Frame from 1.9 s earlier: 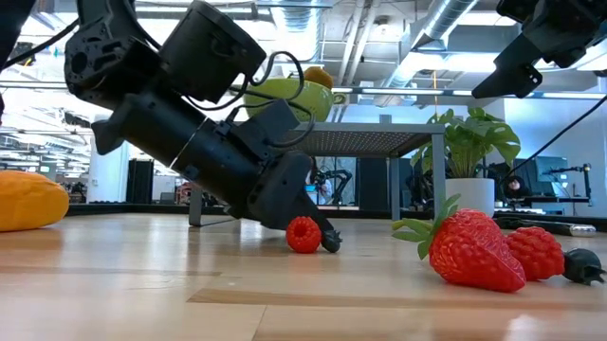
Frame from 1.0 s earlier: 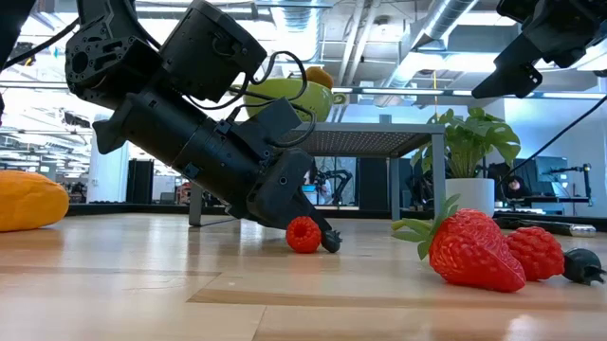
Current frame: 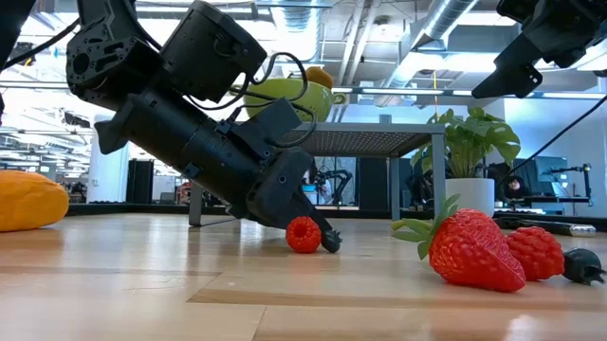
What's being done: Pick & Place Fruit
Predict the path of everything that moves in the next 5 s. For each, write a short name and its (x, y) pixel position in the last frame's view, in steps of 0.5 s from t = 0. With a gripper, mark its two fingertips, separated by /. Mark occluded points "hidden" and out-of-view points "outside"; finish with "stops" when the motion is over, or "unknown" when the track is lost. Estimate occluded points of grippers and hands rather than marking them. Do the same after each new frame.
red raspberry: hidden (330, 170) (334, 215) (303, 220) (266, 214) (233, 211) (213, 210) (219, 211) (202, 211) (191, 211) (198, 211)
robot's left gripper: (316, 232)/(326, 234) (343, 176)/(351, 169) outside outside (298, 63)/(296, 56) (299, 58)/(296, 50) (272, 27)/(274, 23) (220, 39)/(227, 39) (210, 125)/(216, 125) (205, 170)/(207, 171) (208, 173)/(208, 175)

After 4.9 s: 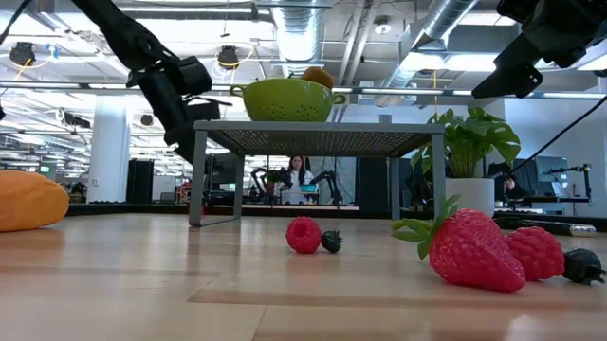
red raspberry: (198, 211) hidden (216, 211) (222, 211) (218, 211) (224, 211) (220, 211) (223, 212) (223, 211) (223, 211) hidden
grey metal shelf: (318, 173) (318, 173) (318, 173) (318, 173) (320, 173) (330, 173) stops
green colander: (287, 100) (287, 100) (287, 100) (287, 100) (289, 100) (298, 100) stops
brown kiwi: (317, 81) (317, 81) (317, 81) (317, 81) (319, 81) (327, 81) stops
robot's left gripper: (208, 172)/(208, 173) (202, 182)/(200, 184) (203, 209)/(202, 212) (203, 208)/(199, 213) (209, 206)/(200, 214) (228, 196)/(219, 206) (224, 198)/(229, 202) (220, 216)/(232, 216) stops

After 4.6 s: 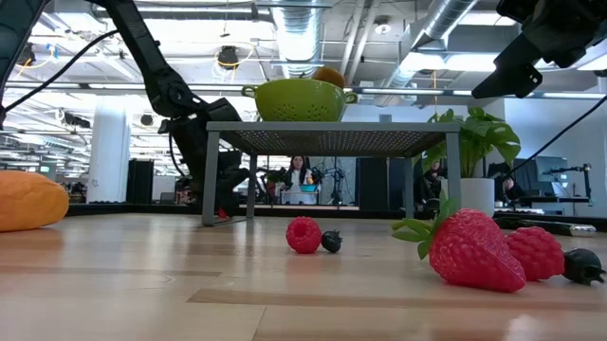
red raspberry: (223, 211) hidden hidden hidden hidden hidden (284, 70) hidden hidden hidden hidden
robot's left gripper: (223, 219)/(230, 219) (223, 219)/(230, 219) (226, 201)/(232, 201) (220, 141)/(226, 139) (248, 84)/(250, 74) (284, 54)/(285, 45) (292, 77)/(294, 70) (288, 60)/(291, 48) outside outside outside

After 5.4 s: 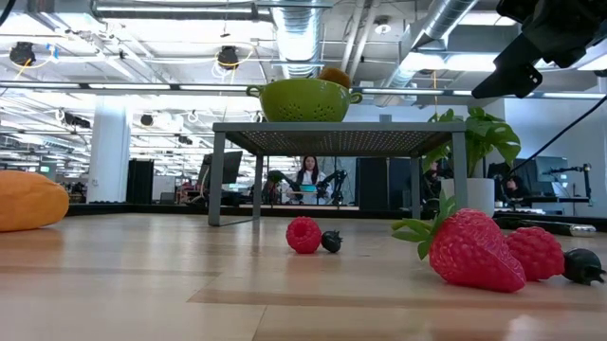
robot's left gripper: outside outside (312, 90)/(266, 58) (322, 197)/(296, 207) (324, 244)/(314, 258) (322, 247)/(317, 254) (321, 248)/(318, 253) (341, 139)/(340, 130) outside (296, 62)/(303, 57) (298, 69)/(304, 64)

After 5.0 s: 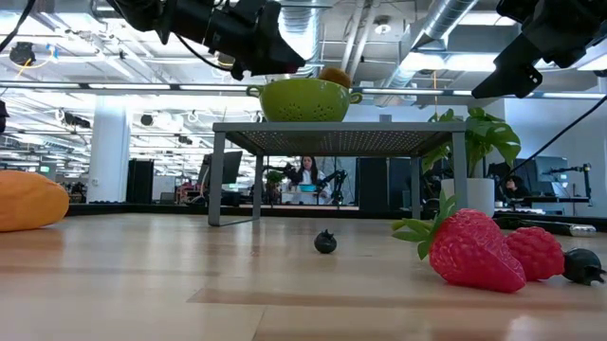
robot's left gripper: (298, 69)/(304, 64) (296, 73)/(306, 64) (305, 54)/(315, 40) (312, 13)/outside (312, 8)/outside outside outside (299, 126)/(261, 112) (331, 237)/(327, 249) (340, 250)/(340, 261) (338, 257)/(337, 260)

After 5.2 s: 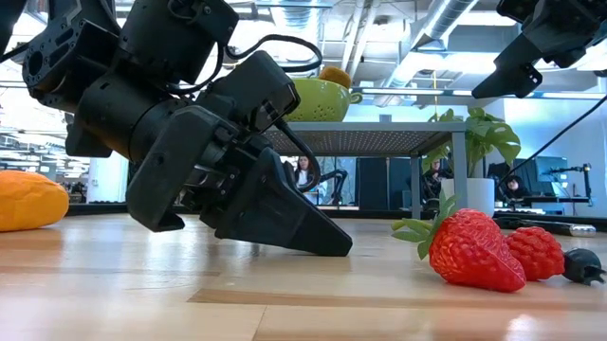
robot's left gripper: (338, 257)/(338, 259) (339, 256)/(338, 258) (378, 175)/(380, 172) outside (297, 24)/(300, 22) (287, 68)/(290, 66) (288, 67)/(291, 65) (285, 69)/(294, 63) (292, 34)/(300, 21) outside outside

